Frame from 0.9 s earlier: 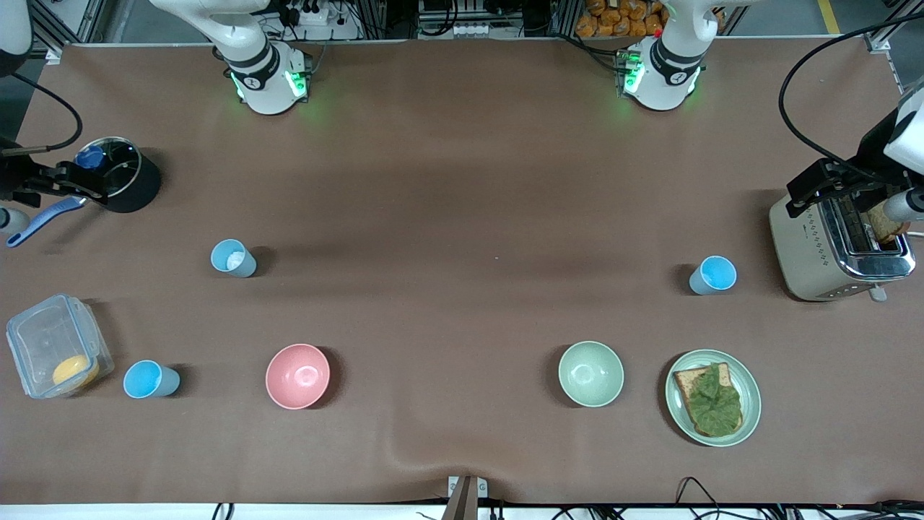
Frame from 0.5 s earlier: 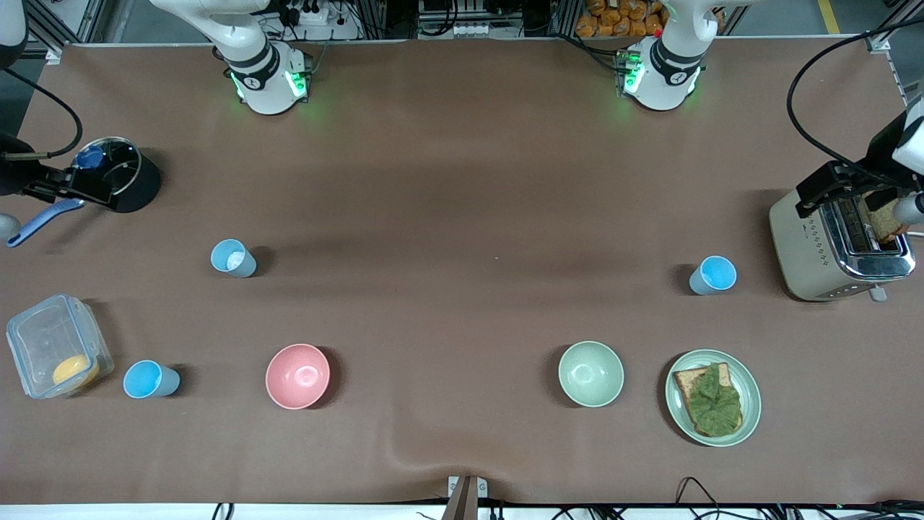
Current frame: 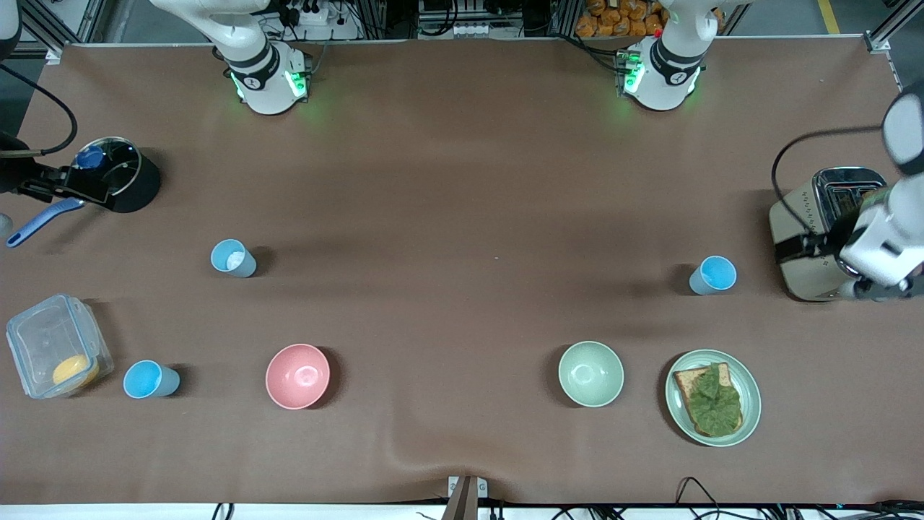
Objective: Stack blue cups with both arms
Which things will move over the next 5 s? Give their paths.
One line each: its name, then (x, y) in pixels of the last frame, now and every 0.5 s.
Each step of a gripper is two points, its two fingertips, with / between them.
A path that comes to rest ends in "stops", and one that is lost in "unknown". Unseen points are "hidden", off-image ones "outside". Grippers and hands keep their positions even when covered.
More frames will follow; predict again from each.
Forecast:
pale blue cup: (232, 259) (232, 259) (232, 259) (232, 259) (232, 259) (232, 259) (232, 259) (232, 259) (234, 259) (265, 258) (356, 257)
bright blue cup: (713, 274) (713, 274) (713, 274) (713, 274) (716, 276) (723, 279) (730, 282) (712, 278) (684, 271) (690, 268) (679, 265)
robot's left gripper: (780, 258)/(834, 253) (747, 278)/(791, 273) (734, 265)/(775, 262) (727, 270)/(764, 267) (715, 275)/(732, 274) (736, 282)/(737, 282) (755, 283)/(756, 284) (734, 284)/(735, 284) (702, 273)/(704, 273) (707, 269)/(709, 269) (689, 264)/(691, 263)
robot's right gripper: (54, 197)/(111, 203) (57, 197)/(114, 203) (60, 197)/(116, 203) (103, 223)/(155, 228) (158, 261)/(203, 264) (176, 268)/(216, 267) (184, 264)/(222, 261) (201, 263)/(222, 260) (219, 258)/(220, 258) (242, 261)/(243, 261) (347, 251)/(348, 251)

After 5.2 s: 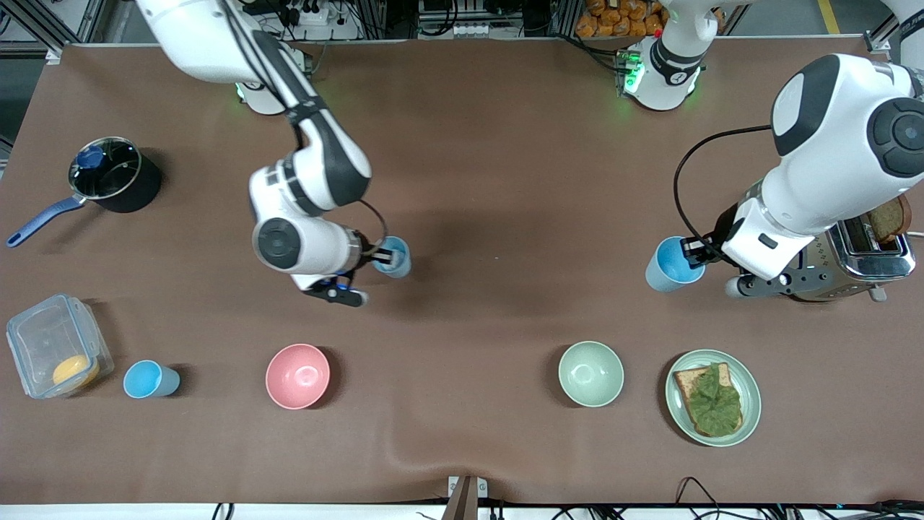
pale blue cup: (391, 257) (435, 263) stops
bright blue cup: (674, 264) (679, 260) (664, 259) (586, 253) (528, 253) (470, 254) (437, 257) stops
robot's left gripper: (692, 264)/(693, 263) (698, 260)/(700, 259) (681, 259)/(683, 259) (596, 251)/(598, 251) (494, 251)/(495, 250) (454, 244)/(456, 244) (448, 250)/(450, 249) (452, 277)/(477, 265) (629, 278)/(681, 258) (748, 261)/(810, 247) (788, 227)/(854, 223)
robot's right gripper: (377, 252)/(379, 253) (423, 258)/(424, 258) (425, 258)/(435, 261) (375, 260)/(414, 272) (271, 271)/(314, 282) (160, 266)/(208, 272) (71, 211)/(125, 217) (49, 195)/(105, 202) stops

